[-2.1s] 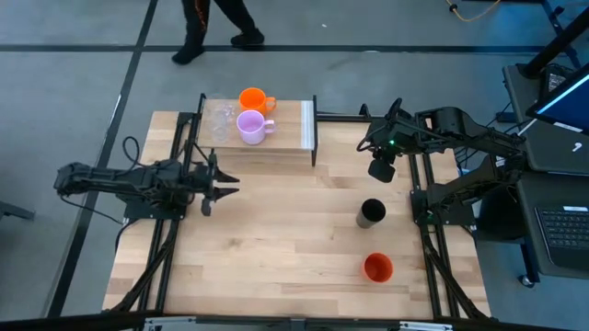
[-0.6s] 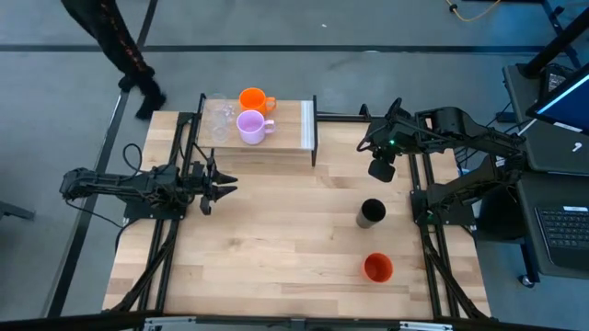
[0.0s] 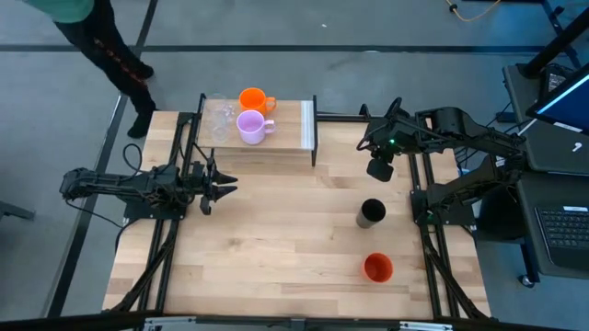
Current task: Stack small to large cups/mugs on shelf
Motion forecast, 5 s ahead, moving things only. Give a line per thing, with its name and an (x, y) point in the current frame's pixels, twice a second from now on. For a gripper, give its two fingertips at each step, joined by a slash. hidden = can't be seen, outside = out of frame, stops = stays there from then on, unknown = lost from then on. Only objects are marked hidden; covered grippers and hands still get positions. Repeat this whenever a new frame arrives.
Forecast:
black cup: (371, 213) (371, 213) (371, 213) (371, 213) (371, 213) (371, 213) (371, 213) (370, 213) (358, 196) (327, 143) (319, 139)
robot's right gripper: (367, 149)/(370, 141) (365, 148)/(368, 140) (365, 149)/(368, 140) (366, 159)/(370, 147) (377, 182)/(381, 168) (375, 202)/(377, 189) (371, 207)/(372, 194) (372, 206)/(372, 199) (362, 185)/(362, 185) (335, 132)/(335, 132) (314, 120)/(314, 120)

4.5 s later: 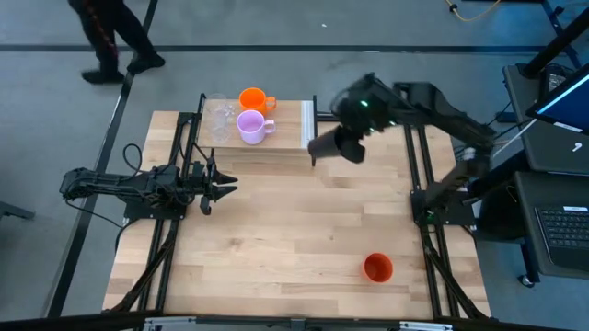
black cup: (327, 143) (319, 139) (312, 135) (306, 131) (306, 127) (306, 124) (304, 122) stops
robot's right gripper: (335, 132)/(335, 132) (314, 120)/(314, 120) (309, 117)/(309, 117) (308, 121)/(308, 120) (309, 117)/(309, 115) (309, 117)/(309, 115) (302, 114)/(304, 107) (297, 106)/(299, 98) (318, 96)/(321, 87) (332, 128)/(333, 120) (312, 150)/(313, 142)

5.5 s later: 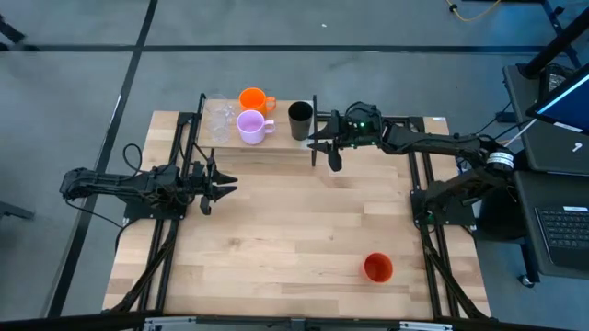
black cup: (300, 120) (300, 120) (299, 120) (297, 118) (295, 115) (295, 113) (295, 111) (295, 108) (294, 106) stops
robot's right gripper: (307, 146)/(308, 138) (305, 148)/(305, 141) (299, 149)/(299, 142) (290, 142)/(290, 135) (292, 135)/(292, 127) (292, 134)/(292, 127) (292, 134)/(292, 127) (292, 129)/(293, 122) (294, 123)/(296, 116) (296, 117)/(298, 110) (304, 129)/(305, 122)

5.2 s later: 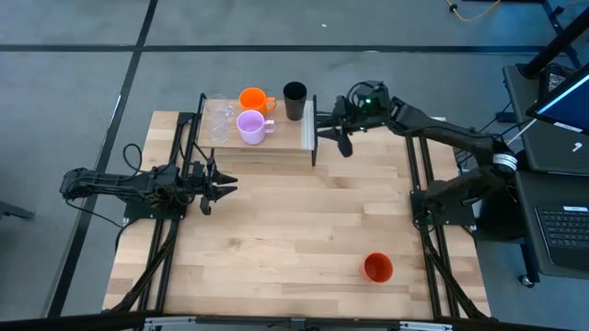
red-orange handleless cup: (376, 268) (376, 268) (376, 268) (376, 268) (376, 268) (376, 268) (376, 268) (376, 268) (376, 268) (368, 248) (336, 188)
robot's right gripper: (315, 134)/(315, 127) (351, 150)/(351, 142) (380, 180)/(378, 172) (389, 213)/(385, 205) (388, 224)/(383, 209) (388, 237)/(383, 220) (380, 251)/(376, 233) (377, 262)/(373, 245) (375, 260)/(373, 250) (368, 243)/(368, 243) (339, 170)/(339, 170)

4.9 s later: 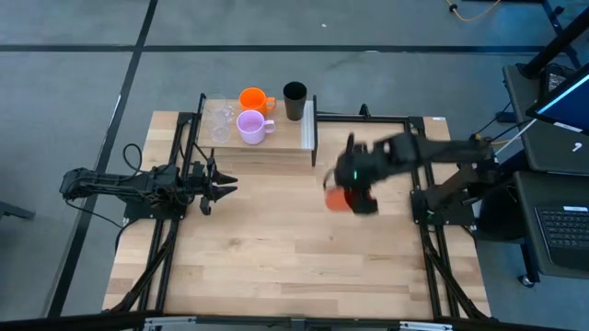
red-orange handleless cup: (343, 198) (306, 148) (304, 132) (304, 127) (306, 126) (309, 127) (309, 129) (305, 127) (299, 126) stops
robot's right gripper: (346, 187)/(345, 187) (312, 139)/(313, 139) (310, 117)/(310, 117) (310, 122)/(310, 122) (311, 119)/(312, 118) (310, 120)/(311, 117) (304, 119)/(308, 112) (300, 116)/(304, 109) (299, 110)/(303, 103) (318, 110)/(321, 102) (326, 136)/(328, 128)

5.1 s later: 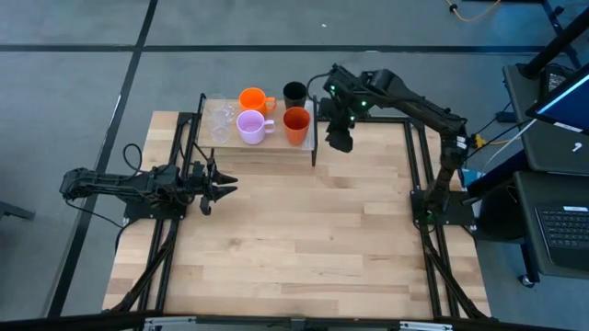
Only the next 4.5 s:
robot's right gripper: (326, 140)/(327, 133) (313, 143)/(315, 135) (307, 136)/(309, 128) (304, 134)/(307, 126) (326, 139)/(328, 131) (352, 154)/(354, 146) (369, 163)/(371, 154) (371, 173)/(372, 164) stops

